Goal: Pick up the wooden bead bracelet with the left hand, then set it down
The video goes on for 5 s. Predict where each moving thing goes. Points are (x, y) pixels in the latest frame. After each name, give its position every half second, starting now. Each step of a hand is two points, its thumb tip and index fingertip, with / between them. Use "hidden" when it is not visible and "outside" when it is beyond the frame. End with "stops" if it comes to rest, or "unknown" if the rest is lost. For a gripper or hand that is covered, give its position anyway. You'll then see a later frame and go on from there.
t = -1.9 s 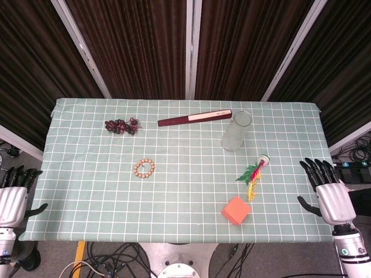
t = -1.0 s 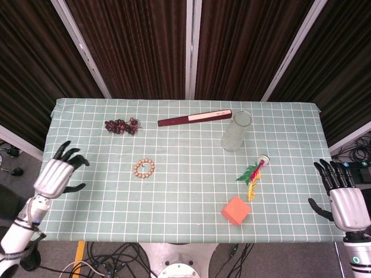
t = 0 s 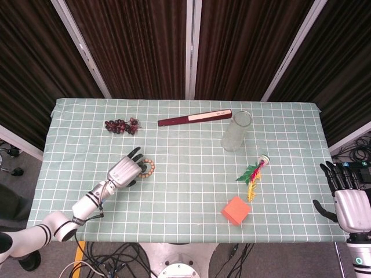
wooden bead bracelet: (144, 169) (144, 167) (142, 167) (139, 169) (130, 167) (124, 165) (121, 163) (120, 160) (120, 157) stops
left robot hand: (136, 181)/(143, 171) (139, 176)/(143, 169) (139, 176)/(142, 170) (139, 170)/(136, 166) (128, 164)/(127, 163) (118, 161)/(123, 170) (115, 158)/(121, 169) (113, 155)/(119, 167) (116, 154)/(120, 165) (123, 157)/(121, 165) (120, 156)/(120, 165)

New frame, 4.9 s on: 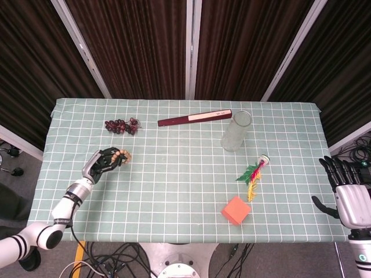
left robot hand: (121, 157)/(120, 165) (115, 152)/(121, 166) (116, 153)/(121, 166) (117, 152)/(121, 164) (118, 153)/(121, 164) (115, 159)/(123, 164) (111, 158)/(125, 163) (126, 160)/(126, 164) (121, 155)/(122, 165) (119, 154)/(122, 165) (117, 154)/(122, 166)
right robot hand: (312, 197)/(319, 159) (314, 197)/(322, 160) (315, 197)/(322, 160) (315, 197)/(323, 159) (316, 197)/(324, 160) (317, 197)/(325, 160) (317, 198)/(325, 160) (317, 198)/(326, 160) (318, 198)/(327, 160) stops

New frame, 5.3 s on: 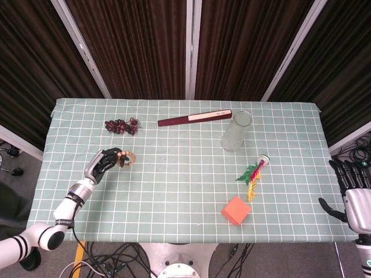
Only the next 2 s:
wooden bead bracelet: (126, 158) (125, 154) (122, 151) (124, 152) (146, 167)
left robot hand: (117, 155)/(122, 166) (117, 160)/(123, 164) (116, 152)/(124, 159) (124, 163)/(125, 151) (100, 166)/(99, 141)
right robot hand: (319, 199)/(329, 161) (319, 198)/(329, 160) (319, 199)/(329, 161) (317, 199)/(326, 162) (313, 202)/(320, 164)

